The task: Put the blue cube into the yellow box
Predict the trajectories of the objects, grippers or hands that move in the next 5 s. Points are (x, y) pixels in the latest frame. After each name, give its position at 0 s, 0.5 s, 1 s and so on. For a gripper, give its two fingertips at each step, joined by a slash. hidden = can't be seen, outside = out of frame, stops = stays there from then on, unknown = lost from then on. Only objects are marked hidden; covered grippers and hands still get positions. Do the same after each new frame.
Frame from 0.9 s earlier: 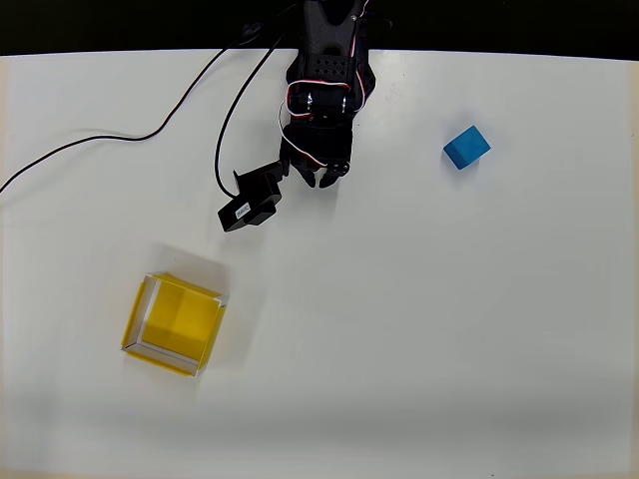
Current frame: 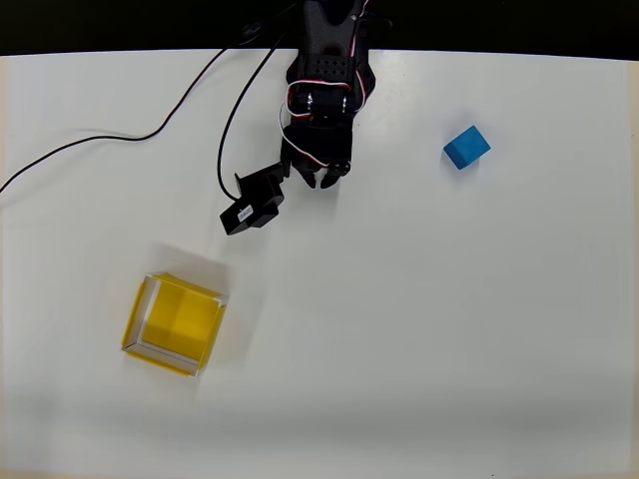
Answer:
blue cube: (466, 148) (466, 148) (466, 148) (466, 148) (466, 148) (466, 148) (466, 148) hidden hidden (450, 208) (392, 258)
gripper: (315, 187)/(316, 187) (328, 202)/(353, 203) (376, 200)/(430, 195) (407, 164)/(463, 151) (435, 147)/(483, 125) (444, 151)/(489, 125) (453, 156)/(495, 129) (447, 154)/(478, 132) (446, 155)/(466, 141) (442, 175)/(462, 160) (383, 271)/(409, 261)

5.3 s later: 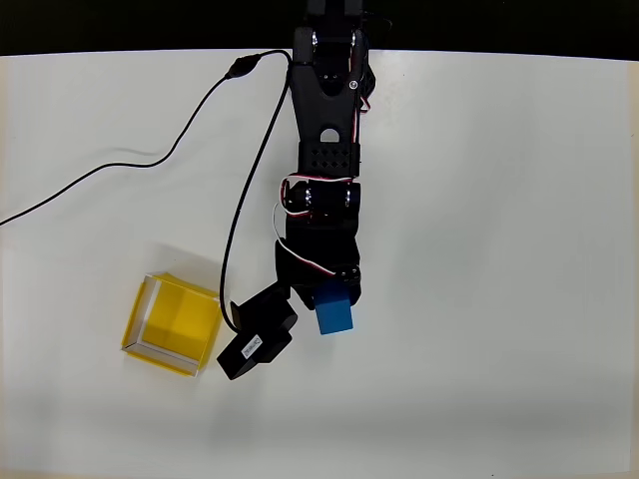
blue cube: (333, 308) (208, 322) (152, 320) (148, 324) (160, 327) (195, 321) stops
gripper: (314, 311)/(343, 308) (194, 323)/(223, 332) (136, 313)/(161, 328) (136, 319)/(160, 334) (145, 317)/(171, 335) (148, 324)/(181, 347) (185, 315)/(195, 319) (276, 275)/(276, 275) (298, 229)/(298, 229) (307, 189)/(307, 189) (313, 185)/(313, 185)

